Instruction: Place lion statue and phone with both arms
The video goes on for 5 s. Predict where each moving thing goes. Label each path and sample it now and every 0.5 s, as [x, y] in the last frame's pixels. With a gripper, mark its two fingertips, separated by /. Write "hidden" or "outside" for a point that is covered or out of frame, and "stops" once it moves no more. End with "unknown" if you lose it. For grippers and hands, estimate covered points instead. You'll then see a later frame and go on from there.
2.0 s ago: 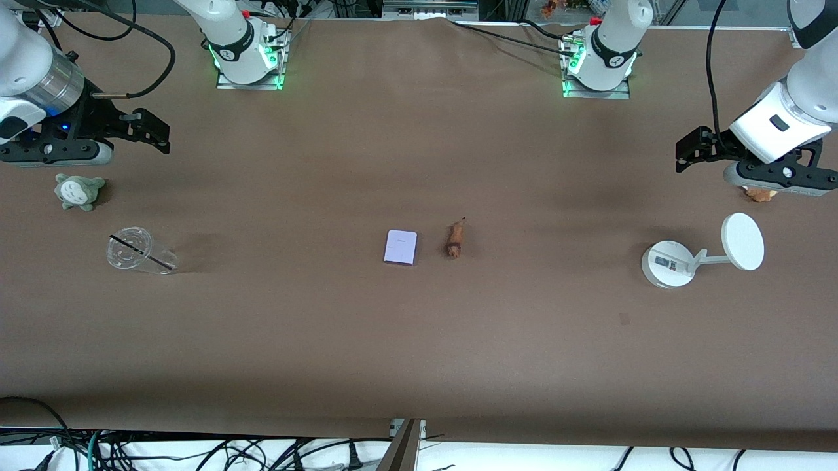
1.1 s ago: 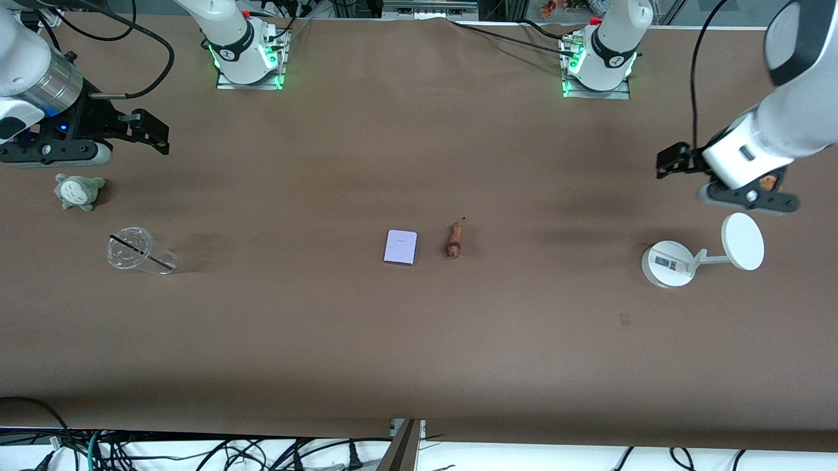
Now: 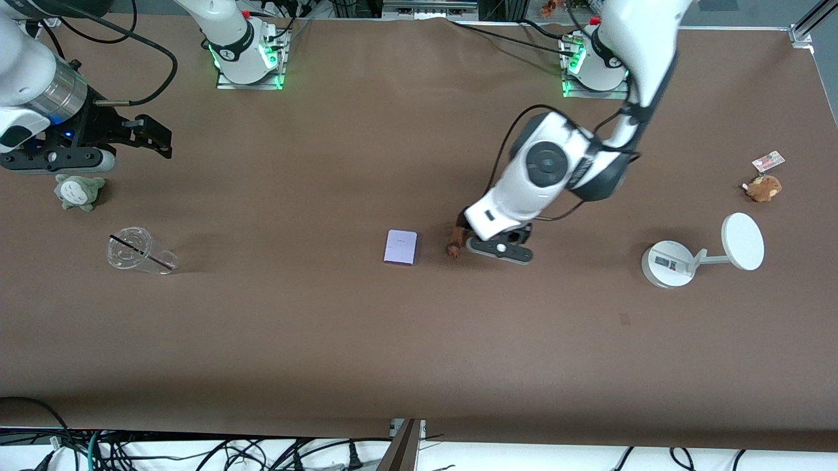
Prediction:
small brown lion statue: [454, 239] [454, 239] hidden hidden [597, 230] [607, 249] [611, 260] stops
robot's left gripper: [467, 231]/[504, 240] [437, 235]/[472, 241] [442, 242]/[464, 246] [460, 245]/[474, 247] [567, 245]/[583, 243] [595, 256]/[610, 255] [604, 269]/[618, 269] [601, 263]/[637, 265] [635, 235]/[680, 235] [665, 197]/[717, 199] [700, 186]/[753, 187]
robot's right gripper: [116, 156]/[167, 154] [117, 156]/[168, 155] [119, 157]/[169, 156] [125, 161]/[175, 159] [131, 163]/[180, 160] [172, 171]/[220, 168] [253, 196]/[297, 196] [313, 229]/[353, 232] [350, 253]/[385, 254] [368, 257]/[402, 257] [379, 260]/[412, 258]

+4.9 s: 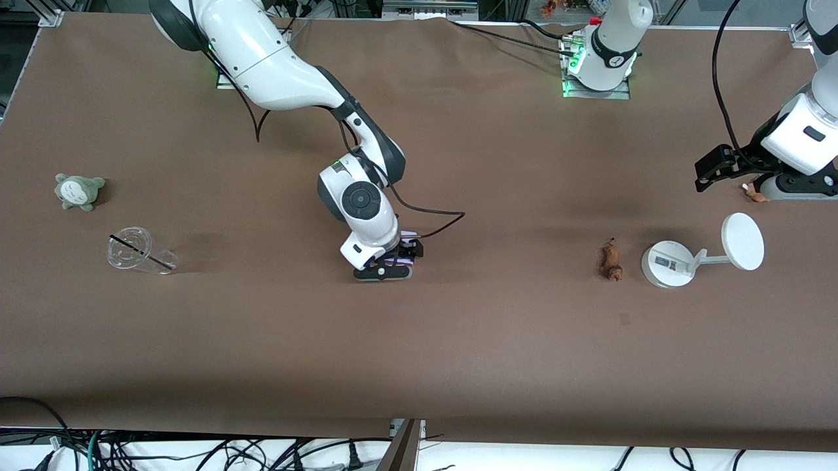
lavender folded phone: [401, 247] [401, 247] [394, 247] [327, 242] [260, 238] [229, 245] [223, 260] [217, 271] stops
robot's right gripper: [377, 259]/[411, 258] [384, 261]/[417, 259] [382, 263]/[411, 261] [328, 256]/[362, 256] [250, 252]/[287, 251] [194, 269]/[230, 264] [203, 281]/[235, 276] [201, 287]/[231, 281] [196, 288]/[229, 282] [194, 285]/[230, 277] [178, 239]/[219, 232]

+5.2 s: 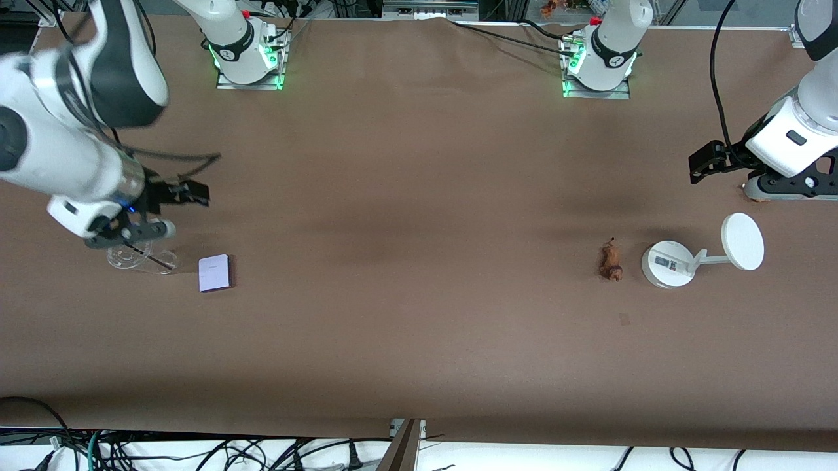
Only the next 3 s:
robot's right gripper: [161, 210]/[204, 203] [119, 157]/[169, 149] [121, 161]/[171, 154] [120, 161]/[170, 153] [118, 157]/[168, 150] [104, 142]/[157, 135] [107, 140]/[159, 134]

